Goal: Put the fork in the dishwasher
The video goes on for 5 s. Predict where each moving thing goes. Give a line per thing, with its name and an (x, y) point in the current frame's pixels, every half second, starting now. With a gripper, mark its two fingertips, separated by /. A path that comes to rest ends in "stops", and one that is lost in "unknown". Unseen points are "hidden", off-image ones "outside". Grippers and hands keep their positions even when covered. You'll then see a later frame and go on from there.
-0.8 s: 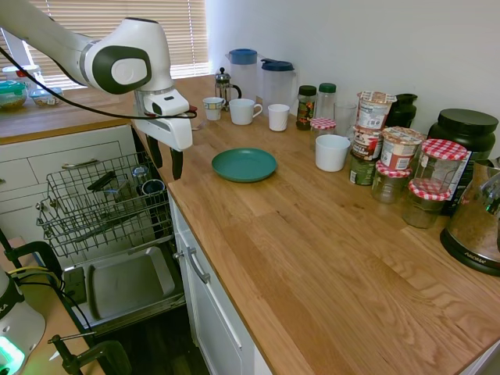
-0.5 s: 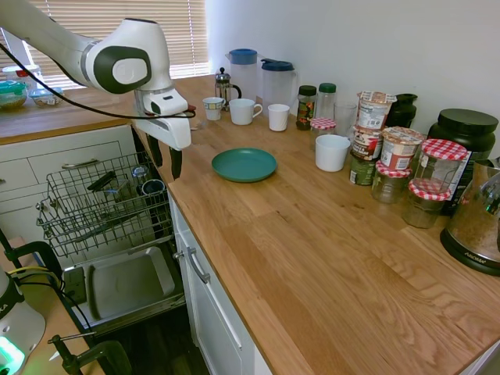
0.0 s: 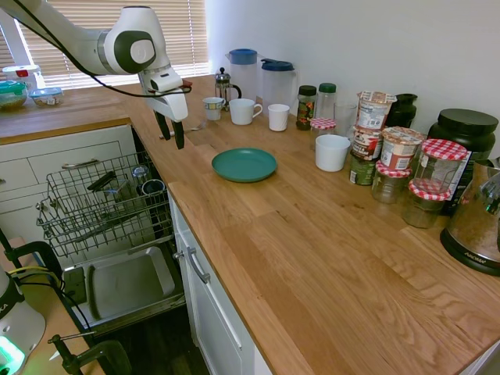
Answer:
silver fork: (182, 131) (182, 131) (182, 131) (182, 131) (182, 131) (182, 131) (182, 131) (183, 131) (184, 131) (180, 127) (156, 126)
robot gripper: (168, 140)/(180, 149) (173, 124)/(183, 132) (177, 124)/(188, 132) (181, 125)/(193, 132) (183, 127)/(193, 133) (183, 129)/(192, 134) (185, 131)/(190, 135) (188, 131)/(190, 133) (189, 131)/(192, 133) (186, 125)/(188, 127) (160, 123)/(162, 124)

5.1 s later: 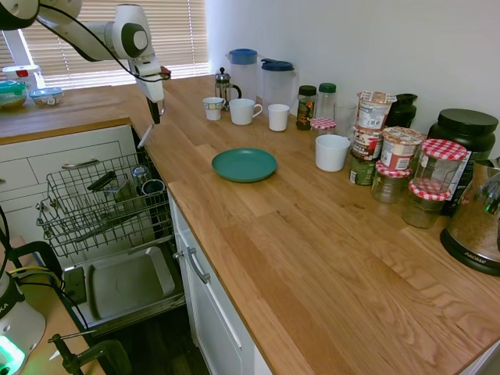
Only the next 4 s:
silver fork: (152, 127) (118, 153) (98, 181) (90, 189) (89, 206) (89, 218) (91, 217) (93, 222) (95, 226)
robot gripper: (155, 123)/(158, 124) (125, 147)/(127, 148) (105, 177)/(107, 178) (97, 185)/(98, 187) (96, 202)/(98, 204) (96, 214)/(98, 216) (98, 213)/(100, 216) (94, 203)/(98, 209) (91, 194)/(95, 203)

